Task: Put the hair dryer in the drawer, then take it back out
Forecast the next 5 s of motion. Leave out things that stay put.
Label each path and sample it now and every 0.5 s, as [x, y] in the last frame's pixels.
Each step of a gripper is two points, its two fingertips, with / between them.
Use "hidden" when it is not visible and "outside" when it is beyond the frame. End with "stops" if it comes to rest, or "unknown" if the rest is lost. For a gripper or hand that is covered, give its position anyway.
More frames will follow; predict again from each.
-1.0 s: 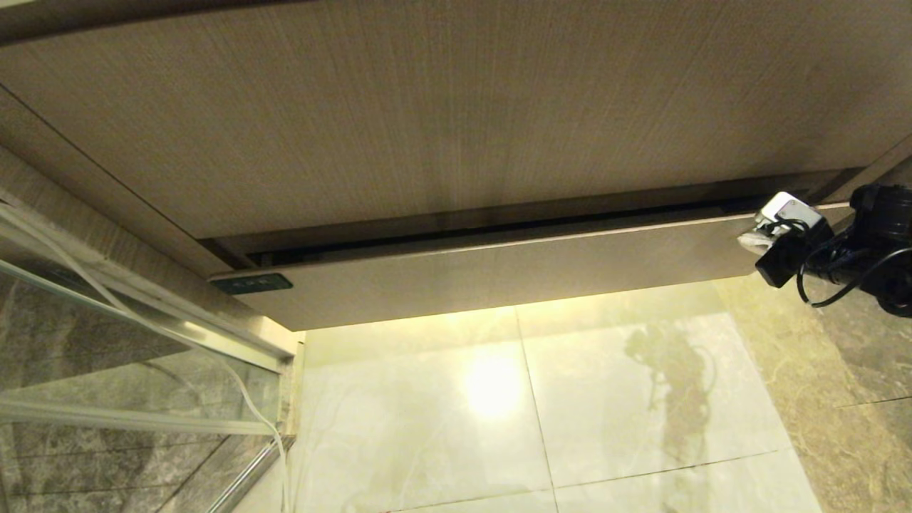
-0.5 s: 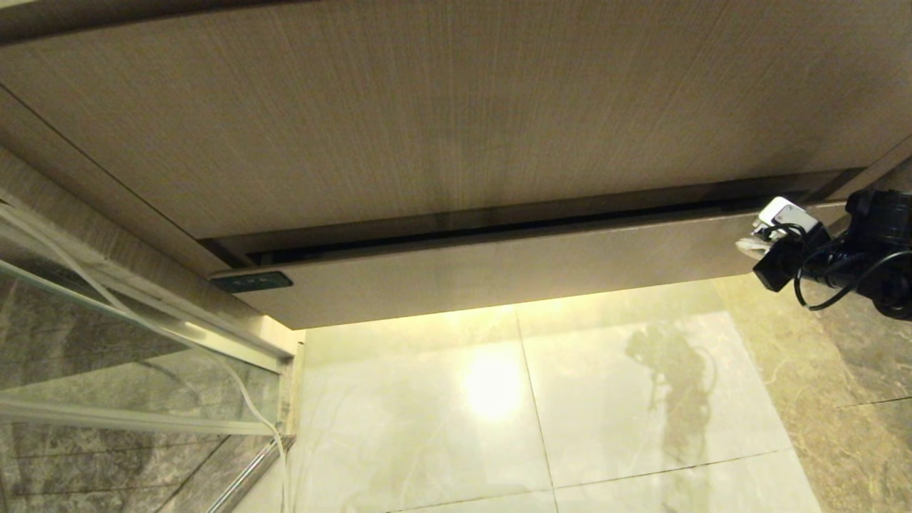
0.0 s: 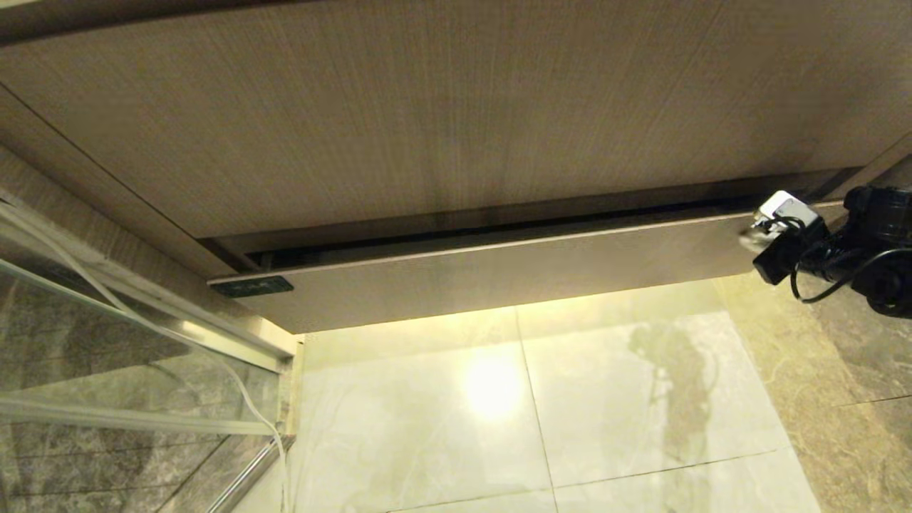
wooden drawer with green label: [522, 268] [519, 241] stops
robot's right gripper: [742, 227]/[743, 225] [760, 168]/[762, 167] [753, 213]/[754, 212] [780, 342]/[781, 341] [803, 383]/[804, 382] [803, 371]/[804, 370] [821, 353]/[823, 352] [823, 371]/[824, 371] outside outside outside

